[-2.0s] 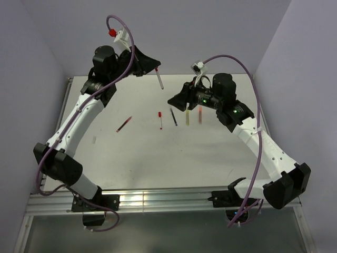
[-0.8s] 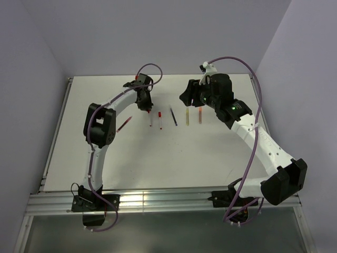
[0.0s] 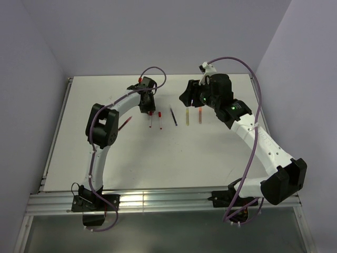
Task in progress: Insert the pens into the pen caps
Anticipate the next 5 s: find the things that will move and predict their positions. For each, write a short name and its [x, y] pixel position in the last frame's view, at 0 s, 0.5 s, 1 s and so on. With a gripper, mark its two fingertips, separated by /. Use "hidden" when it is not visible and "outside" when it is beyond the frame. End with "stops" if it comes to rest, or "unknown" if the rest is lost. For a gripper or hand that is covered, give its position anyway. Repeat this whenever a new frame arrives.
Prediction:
pinkish-red pen: [124, 124] [124, 124] [124, 124] [124, 124] [126, 125] [133, 123] [155, 100] [162, 94] [165, 94] [168, 94] [171, 95]
robot's left gripper: [148, 113]/[152, 112] [132, 109]/[138, 109] [121, 117]/[129, 117] [123, 118]/[131, 118] [128, 118]/[128, 118] [132, 115]/[132, 115] [152, 84]/[152, 84] [159, 82]/[159, 82] [162, 81]/[162, 81] [140, 85]/[149, 81] [85, 122]/[93, 113]
robot's right gripper: [180, 97]/[189, 96] [180, 98]/[188, 96] [180, 97]/[189, 95] [181, 97]/[189, 95] [181, 97]/[189, 95] [175, 101]/[183, 99] [163, 104]/[170, 102] [157, 98]/[163, 96] [158, 98]/[158, 98] [162, 99]/[163, 99] [166, 101]/[167, 101]

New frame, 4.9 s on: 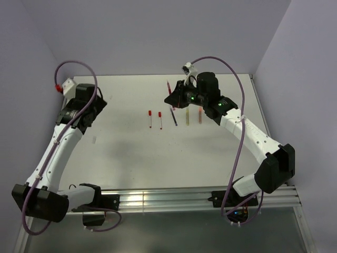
clear pen cap: [94, 140] [94, 140] [94, 140] [94, 140] [96, 139] [99, 136] [101, 136] [104, 137] [103, 137] [102, 137] [98, 140]
robot's left gripper: [92, 110]/[101, 101] [83, 137]/[87, 128] [88, 143]/[90, 139] [89, 142]/[90, 140] [92, 140]/[93, 138] [99, 135]/[99, 134] [100, 135]/[101, 134] [103, 137]/[103, 135] [101, 134]/[103, 129] [100, 138]/[100, 131] [96, 140]/[96, 132]

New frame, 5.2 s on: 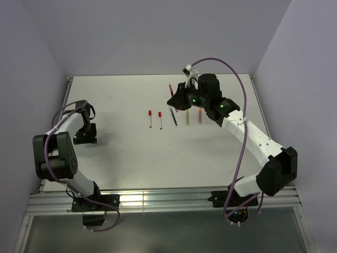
clear pen cap: [97, 142] [97, 143] [97, 142] [104, 139] [113, 134] [125, 130] [126, 130] [127, 130] [127, 130] [126, 130] [125, 130]
robot's left gripper: [95, 143]/[95, 135] [96, 144]/[95, 137] [96, 144]/[96, 139] [97, 142]/[97, 142] [110, 134]/[110, 134] [124, 129]/[124, 129] stops

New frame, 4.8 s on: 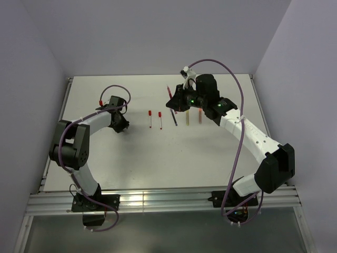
pinkish-red pen: [172, 99] [172, 99] [172, 99] [172, 100] [171, 100] [170, 100] [161, 106] [155, 107] [153, 105] stops
clear pen cap: [125, 130] [124, 130] [124, 130] [123, 129] [123, 127] [125, 117] [134, 84] [141, 79] [146, 81] stops
robot's left gripper: [123, 130]/[126, 128] [121, 130]/[125, 128] [121, 130]/[124, 128] [122, 130]/[124, 128] [123, 129]/[123, 129] [124, 120]/[125, 119] [133, 76]/[133, 76] [139, 75]/[139, 75] [146, 80]/[146, 80] stops
robot's right gripper: [167, 105]/[167, 104] [167, 105]/[167, 104] [167, 105]/[167, 104] [167, 105]/[167, 105] [167, 105]/[167, 105] [166, 106]/[166, 106] [157, 110]/[158, 110] [146, 114]/[146, 114] [146, 112]/[146, 112] [148, 110]/[148, 109] [148, 110]/[148, 110]

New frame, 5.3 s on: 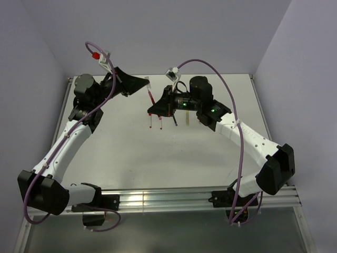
pinkish-red pen: [154, 103] [154, 103] [154, 103] [155, 103] [156, 102] [156, 101] [157, 99] [159, 99] [161, 98] [164, 98] [168, 98]
clear pen cap: [148, 82] [148, 82] [147, 81] [148, 81] [149, 82] [149, 82] [152, 82] [154, 82] [157, 82] [161, 83] [164, 82]
robot's left gripper: [148, 80]/[148, 80] [148, 81]/[148, 81] [147, 79]/[148, 79] [147, 79]/[148, 79] [148, 79]/[148, 79] [149, 80]/[149, 79] [152, 80]/[152, 80] [154, 80]/[154, 81] [157, 81]/[158, 81] [162, 83]/[162, 84] [165, 83]/[165, 83]
robot's right gripper: [148, 110]/[148, 110] [148, 110]/[148, 110] [148, 110]/[148, 110] [149, 109]/[150, 108] [149, 109]/[150, 108] [150, 109]/[150, 108] [149, 105]/[150, 105] [152, 104]/[153, 104] [154, 102]/[154, 102] [158, 102]/[158, 102] [162, 101]/[163, 100]

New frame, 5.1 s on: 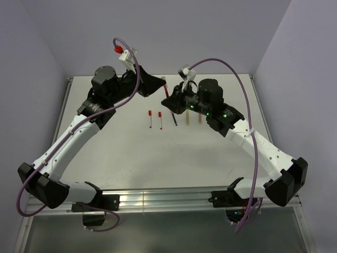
pinkish-red pen: [168, 98] [170, 92] [171, 85] [170, 86] [167, 86] [167, 87] [166, 88] [166, 89] [163, 86] [159, 87] [157, 91]
clear pen cap: [164, 82] [167, 75] [170, 67] [169, 68] [165, 69] [164, 70] [164, 71] [163, 72] [160, 69] [157, 70] [155, 75]
robot's left gripper: [165, 83]/[166, 83] [163, 81]/[164, 82] [156, 80]/[162, 84] [158, 63]/[164, 69] [163, 63]/[167, 69] [167, 65]/[170, 69] [170, 67]/[170, 68] [167, 71]/[168, 71] [164, 68]/[165, 69] [160, 68]/[161, 68] [159, 74]/[160, 75]
robot's right gripper: [162, 100]/[163, 100] [160, 102]/[160, 101] [162, 90]/[162, 89] [160, 91]/[160, 91] [157, 91]/[158, 91] [157, 92]/[157, 91] [157, 92]/[157, 92] [158, 93]/[158, 93] [157, 90]/[157, 90] [154, 89]/[154, 89] [150, 96]/[151, 96]

